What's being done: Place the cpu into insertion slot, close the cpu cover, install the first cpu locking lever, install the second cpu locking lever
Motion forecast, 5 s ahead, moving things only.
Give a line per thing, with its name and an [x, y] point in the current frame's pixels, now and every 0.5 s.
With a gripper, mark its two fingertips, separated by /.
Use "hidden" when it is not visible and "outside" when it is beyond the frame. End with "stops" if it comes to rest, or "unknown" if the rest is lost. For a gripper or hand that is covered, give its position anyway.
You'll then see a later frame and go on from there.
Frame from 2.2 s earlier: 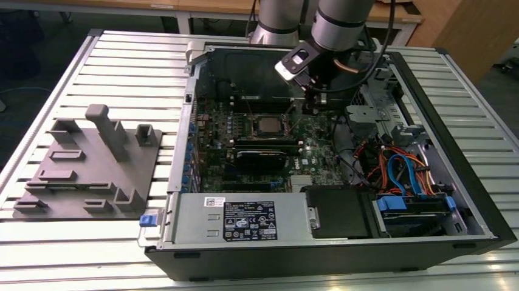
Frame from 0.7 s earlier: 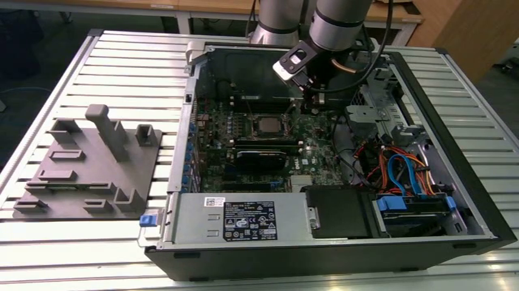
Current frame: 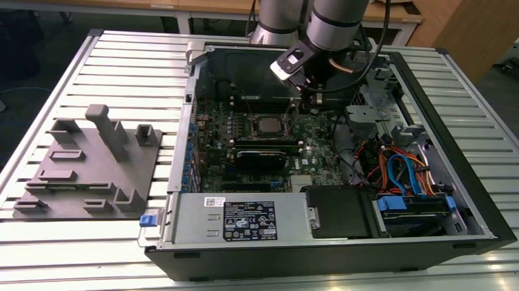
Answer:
metal cpu cover: [289, 117] [288, 117] [288, 116] [287, 116] [287, 116] [286, 116] [285, 116] [285, 116] [283, 117] [280, 118] [276, 119]

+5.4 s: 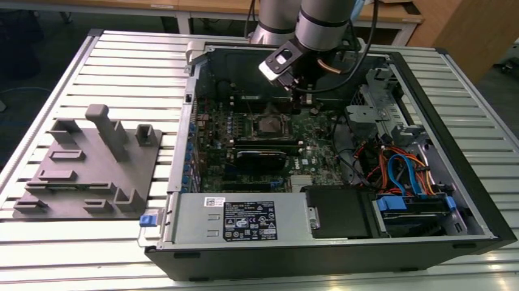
gripper: [293, 117]/[293, 117] [292, 117]/[292, 117] [289, 118]/[289, 118] [283, 120]/[283, 119] [282, 120]/[282, 120] [281, 120]/[281, 120] [281, 120]/[281, 120] [279, 120]/[279, 120] [272, 122]/[272, 122] [268, 124]/[268, 123] [264, 126]/[264, 125]

